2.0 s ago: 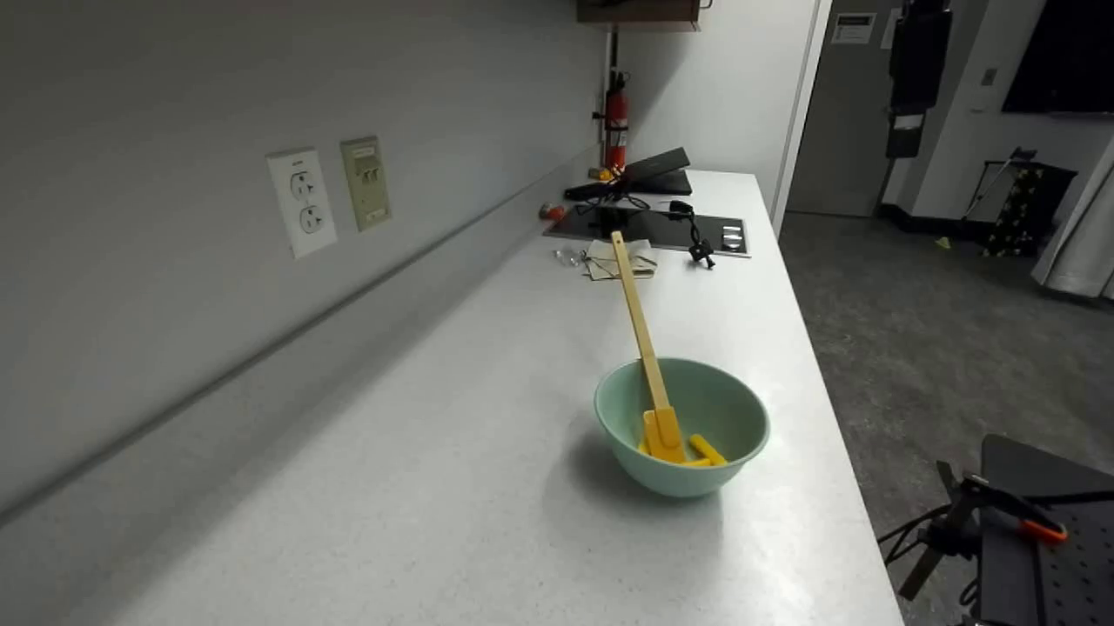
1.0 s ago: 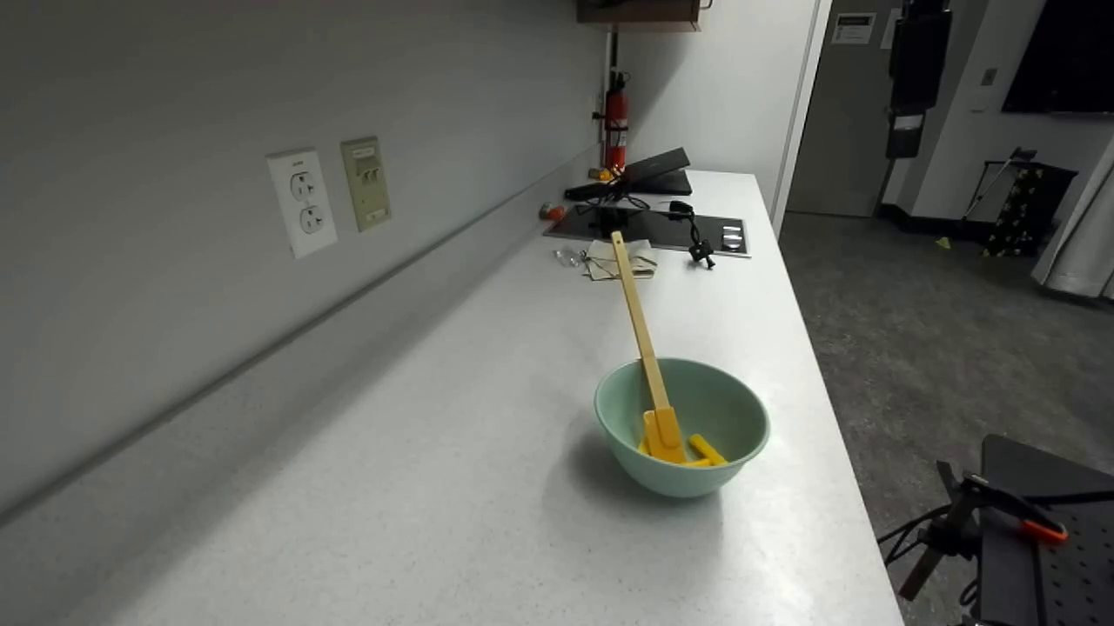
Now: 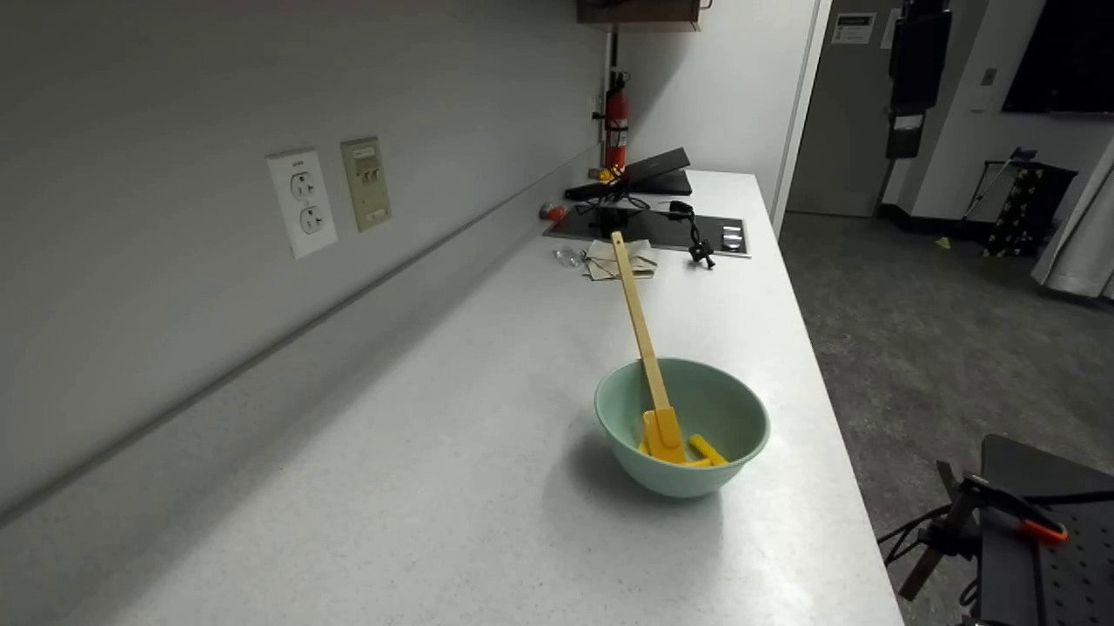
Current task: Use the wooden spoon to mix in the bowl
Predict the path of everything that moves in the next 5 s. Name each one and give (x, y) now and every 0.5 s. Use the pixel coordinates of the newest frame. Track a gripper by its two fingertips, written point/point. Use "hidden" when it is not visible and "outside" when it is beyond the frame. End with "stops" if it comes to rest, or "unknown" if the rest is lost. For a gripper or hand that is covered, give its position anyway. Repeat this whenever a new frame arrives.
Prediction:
gripper: (902, 120)/(899, 154) (902, 120)/(899, 154) (902, 120)/(899, 154) (902, 120)/(899, 154) (901, 124)/(899, 157) (848, 201)/(832, 241) (839, 208)/(822, 246) (753, 210)/(702, 235) (735, 212)/(677, 232) (688, 236)/(622, 243) (672, 246)/(608, 250)

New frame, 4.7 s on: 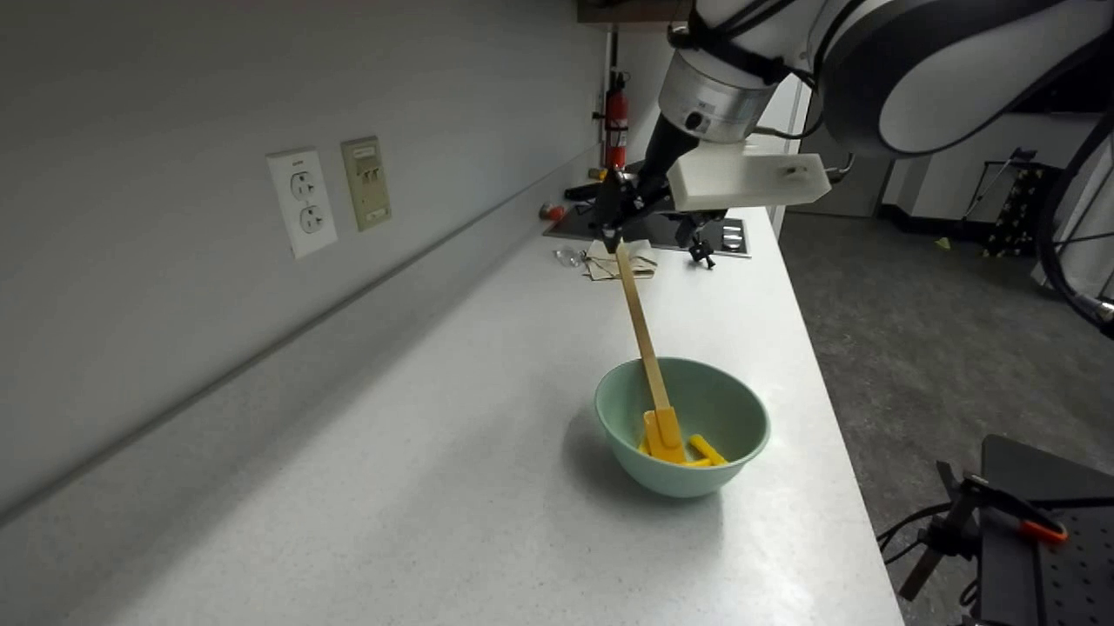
wooden spatula with yellow head: (648, 355) (648, 355) (648, 355) (646, 354) (642, 352) (639, 350) (637, 346) (633, 344) (655, 354) (671, 368) (667, 362)
mint green bowl: (681, 426) (681, 426) (681, 426) (681, 426) (681, 426) (681, 426) (681, 426) (681, 426) (683, 429) (698, 442) (698, 442)
yellow toy fries: (684, 457) (684, 457) (684, 457) (683, 457) (681, 456) (679, 456) (678, 456) (675, 455) (683, 457) (705, 473) (704, 473)
gripper: (677, 242)/(612, 247) (673, 247)/(609, 252) (653, 252)/(590, 254) (625, 251)/(579, 251) (614, 249)/(604, 249) (614, 247)/(609, 247) (614, 243)/(609, 243) (614, 245)/(608, 245) (637, 252)/(631, 252) (647, 269)/(641, 269) (649, 243)/(643, 243)

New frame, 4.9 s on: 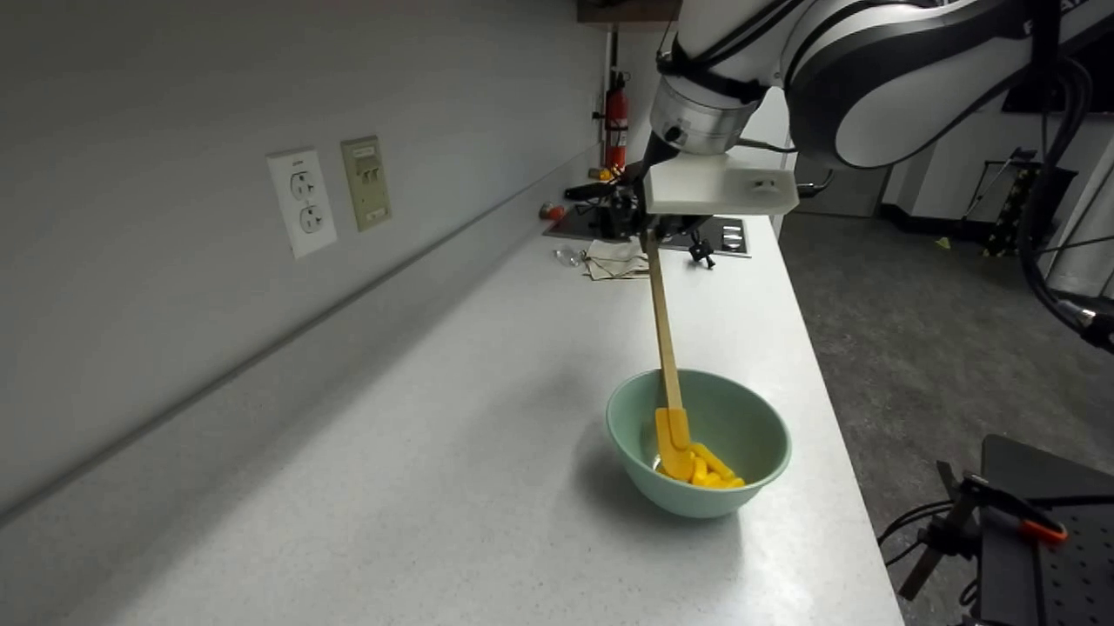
wooden spatula with yellow head: (668, 362) (662, 364) (661, 365) (669, 363) (677, 357) (684, 339) (666, 356) (661, 354) (665, 340) (659, 333) (649, 329)
gripper: (648, 250)/(642, 250) (647, 250)/(641, 250) (647, 252)/(641, 252) (662, 244)/(656, 244) (658, 249)/(652, 249) (652, 225)/(646, 225) (643, 248)/(637, 248) (629, 234)/(623, 234) (628, 217)/(622, 217) (627, 231)/(621, 232) (615, 252)/(609, 252)

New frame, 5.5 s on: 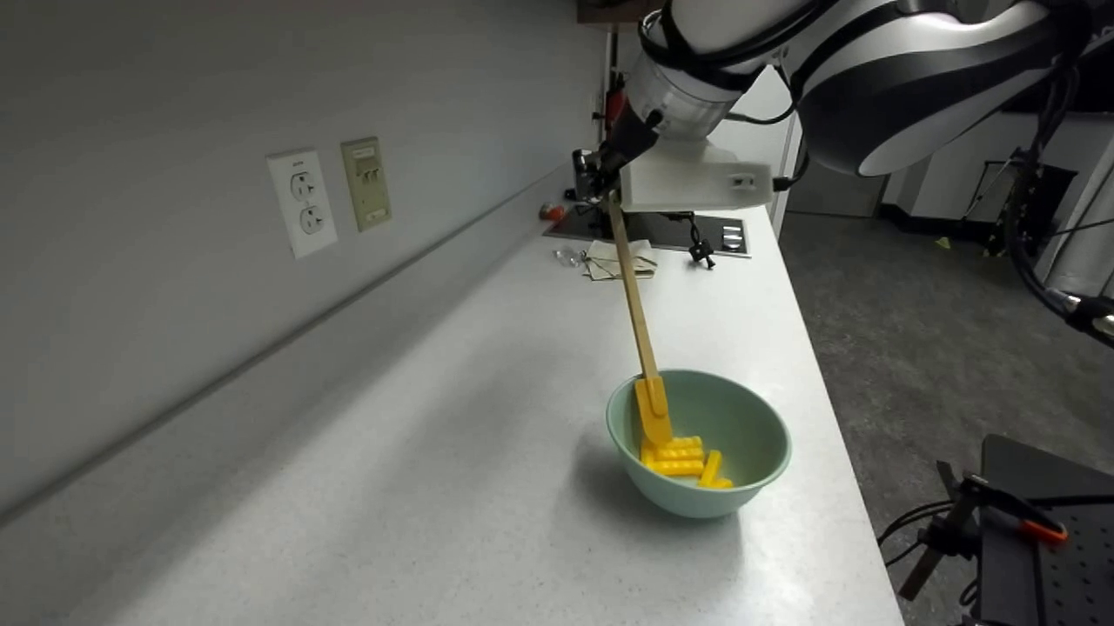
wooden spatula with yellow head: (639, 325) (644, 326) (662, 357) (660, 354) (647, 333) (646, 349) (647, 362) (649, 353) (652, 353) (654, 358) (656, 338)
yellow toy fries: (688, 464) (688, 464) (692, 471) (694, 475) (695, 476) (696, 476) (699, 480) stops
gripper: (607, 206)/(601, 206) (607, 206)/(601, 207) (615, 234)/(609, 235) (609, 249)/(603, 250) (611, 199)/(605, 199) (612, 204)/(606, 205) (603, 253)/(597, 252) (607, 218)/(601, 218) (614, 246)/(607, 246) (621, 228)/(614, 228) (623, 220)/(617, 221)

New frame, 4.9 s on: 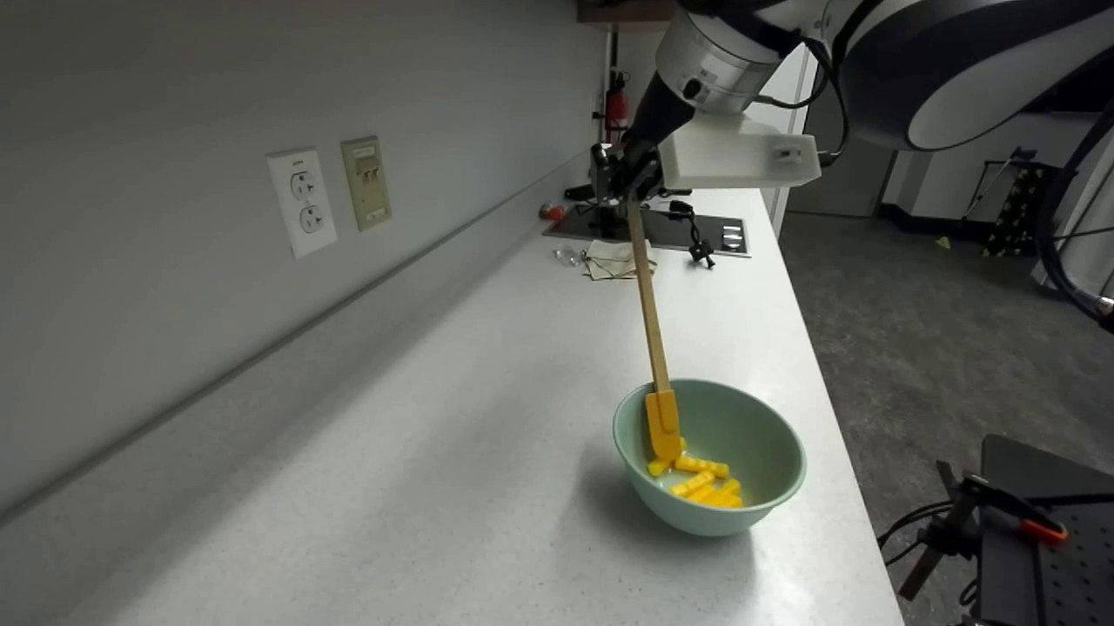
wooden spatula with yellow head: (654, 337) (659, 340) (663, 337) (661, 341) (661, 353) (657, 368) (656, 377) stops
gripper: (622, 213)/(616, 213) (626, 241)/(620, 240) (633, 213)/(627, 213) (634, 216)/(627, 215) (632, 233)/(626, 233) (634, 243)/(625, 242) (663, 243)/(612, 236) (709, 220)/(640, 220) (748, 162)/(683, 164) (767, 112)/(708, 105) (781, 108)/(724, 99)

